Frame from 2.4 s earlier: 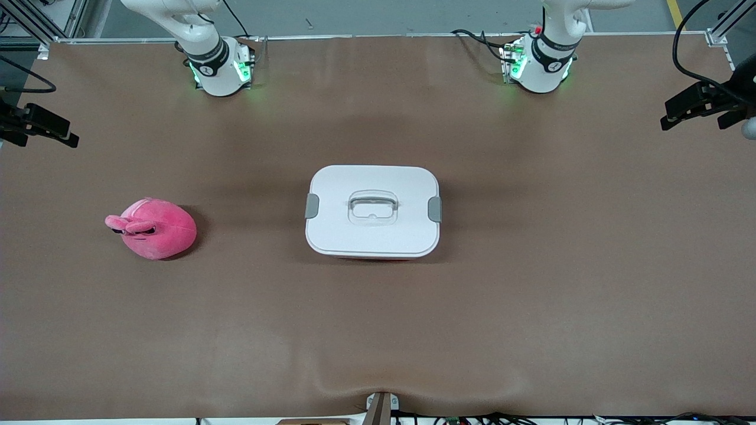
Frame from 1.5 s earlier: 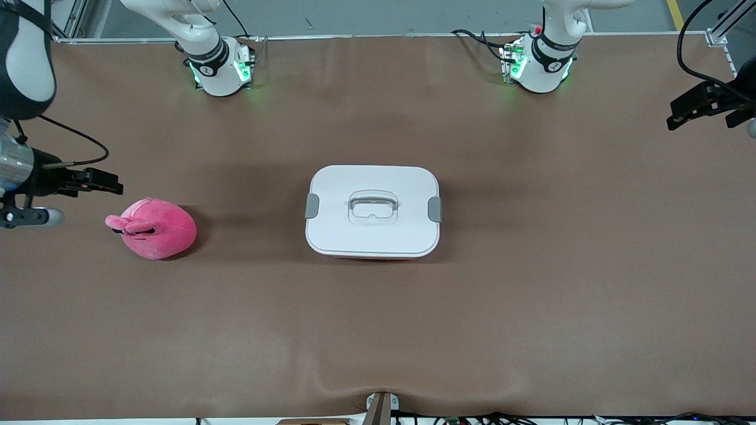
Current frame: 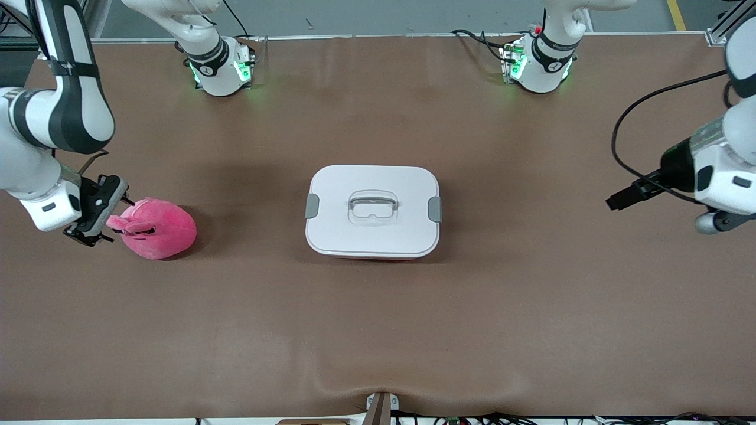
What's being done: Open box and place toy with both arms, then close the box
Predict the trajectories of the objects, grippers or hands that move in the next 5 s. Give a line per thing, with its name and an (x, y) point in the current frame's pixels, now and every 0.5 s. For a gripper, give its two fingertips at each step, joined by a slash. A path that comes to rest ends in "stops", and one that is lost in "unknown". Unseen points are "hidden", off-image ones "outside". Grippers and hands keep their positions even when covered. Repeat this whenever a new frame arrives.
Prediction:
pink plush toy: (155, 229) (155, 229) (155, 229) (156, 230) (156, 231) (142, 238) (142, 230) (146, 221) (157, 218) (168, 216) (180, 214)
robot's left gripper: (611, 205)/(648, 186) (554, 209)/(585, 182) (507, 213)/(529, 179) (456, 217)/(470, 180) (413, 216)/(421, 180) (390, 212)/(391, 177) (378, 217)/(377, 183) (375, 220)/(375, 187) (372, 217)/(372, 186) (373, 217)/(373, 193) (374, 215)/(374, 198)
robot's right gripper: (109, 238)/(129, 205) (126, 246)/(139, 213) (134, 247)/(145, 215) (143, 240)/(149, 223) (145, 234)/(147, 230) (126, 232)/(128, 228) (111, 230)/(115, 226) (123, 219)/(127, 216) (135, 214)/(139, 212) (146, 212)/(151, 211) (154, 211)/(159, 210)

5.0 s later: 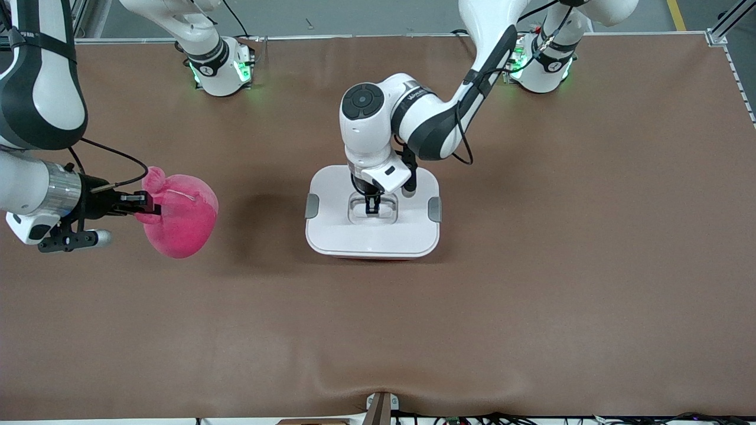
pink plush toy: (180, 214) (180, 212) (181, 210) (195, 207) (223, 205) (251, 203) (296, 203) (337, 206) (343, 209) (347, 211) (348, 216)
white box lid with grey handle: (373, 210) (373, 212) (373, 213) (383, 217) (409, 225) (435, 233) (468, 242) (498, 247) (513, 244) (528, 244) (533, 243)
robot's left gripper: (374, 215)/(374, 198) (373, 210)/(373, 204) (373, 209)/(373, 206) (372, 207)/(372, 205) (378, 205)/(378, 203) (424, 225)/(424, 223) (473, 235)/(473, 232) (511, 242)/(510, 239) (522, 240)/(522, 238) (535, 237)/(535, 235) (539, 237)/(539, 235)
robot's right gripper: (154, 211)/(159, 210) (155, 209)/(159, 209) (154, 206)/(159, 206) (164, 199)/(169, 198) (191, 191)/(196, 191) (216, 193)/(221, 192) (278, 201)/(283, 200) (339, 197)/(344, 197) (337, 204)/(342, 204) (340, 207)/(344, 207) (338, 217)/(342, 217)

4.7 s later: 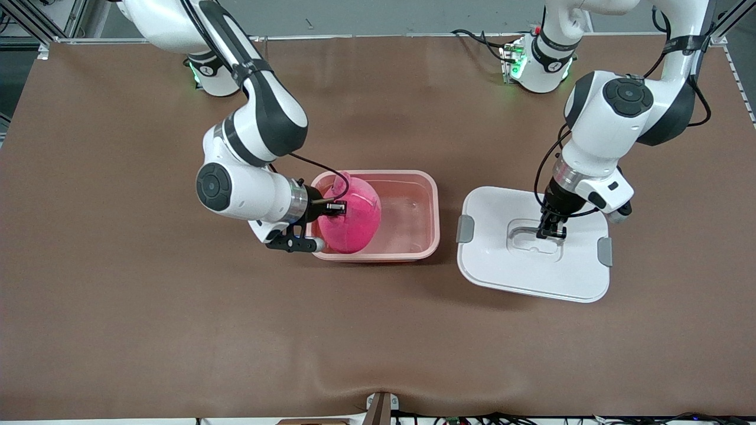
pink plush toy: (348, 212) (350, 218) (364, 220) (380, 221) (385, 222) (376, 221) (373, 220) (375, 219) (376, 219) hidden hidden
white box lid with grey handle: (534, 243) (533, 243) (533, 243) (533, 243) (533, 243) (533, 243) (527, 242) (518, 240) (510, 238) (480, 232) (442, 225)
robot's left gripper: (541, 238)/(540, 235) (539, 237)/(539, 235) (539, 237)/(539, 234) (539, 237)/(539, 234) (539, 237)/(539, 234) (539, 237)/(539, 234) (538, 236)/(538, 234) (537, 236)/(537, 234) (523, 233)/(523, 231) (487, 224)/(486, 222) (443, 216)/(443, 214)
robot's right gripper: (340, 211)/(344, 211) (337, 218)/(342, 219) (363, 215)/(367, 215) (389, 217)/(393, 217) (403, 219)/(408, 219) (388, 224)/(414, 221) (392, 228)/(424, 223) (358, 244)/(394, 241) (262, 240)/(295, 244) (168, 205)/(197, 212) (98, 175)/(122, 183)

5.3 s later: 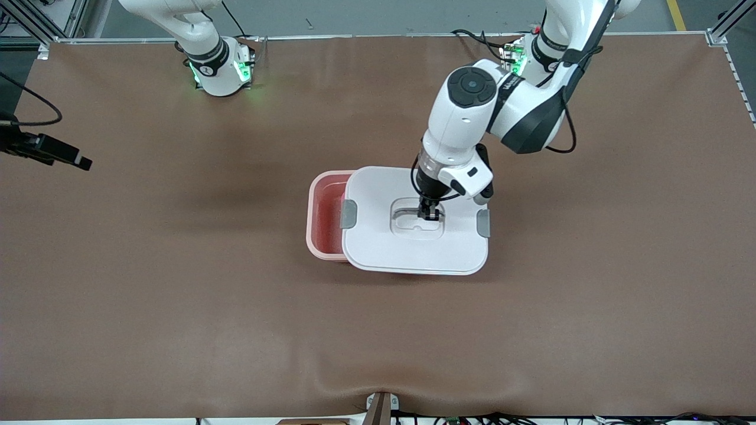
white box lid with grey handle: (416, 221) (399, 218) (388, 217) (383, 217) (378, 216) (375, 216) stops
robot's left gripper: (420, 216)/(420, 213) (400, 213)/(400, 211) (391, 212)/(390, 210) (379, 207)/(379, 205) (377, 209)/(377, 207) stops
robot's right gripper: (54, 161)/(88, 165) (31, 147)/(75, 149) (19, 143)/(67, 142) (30, 138)/(76, 141) (28, 129)/(74, 133) (20, 129)/(66, 135) outside/(44, 137) (13, 132)/(58, 138) (29, 134)/(75, 139) stops

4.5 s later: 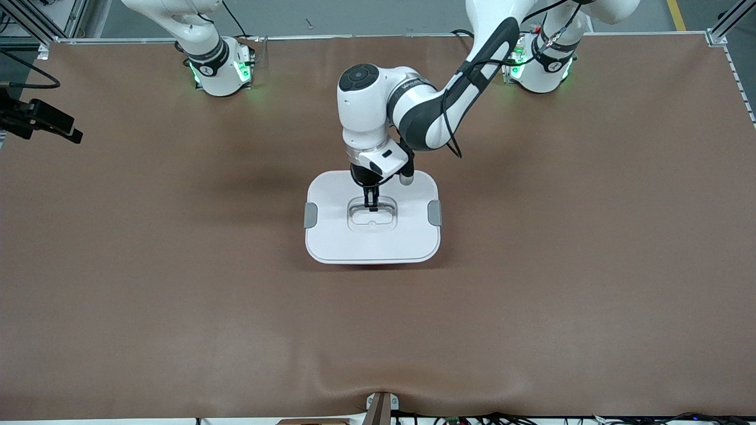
robot's left gripper: (373, 210)/(373, 208) (371, 209)/(371, 207) (371, 210)/(371, 204) (368, 216)/(370, 190) (387, 222)/(391, 191) (429, 235)/(437, 200) (467, 238)/(482, 203) (501, 241)/(521, 207) (548, 249)/(572, 217) (581, 244)/(609, 216) (605, 195)/(641, 170)

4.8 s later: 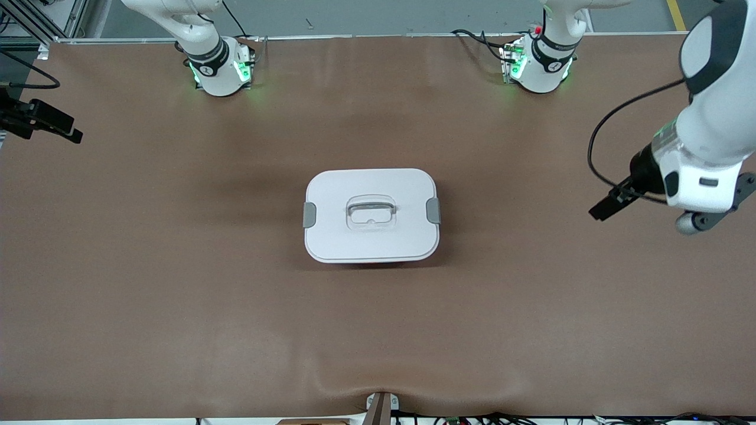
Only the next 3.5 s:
robot's left gripper: (595, 214)/(628, 187) (630, 166)/(673, 146) (651, 126)/(701, 119) (659, 115)/(712, 117) (654, 123)/(705, 125) stops

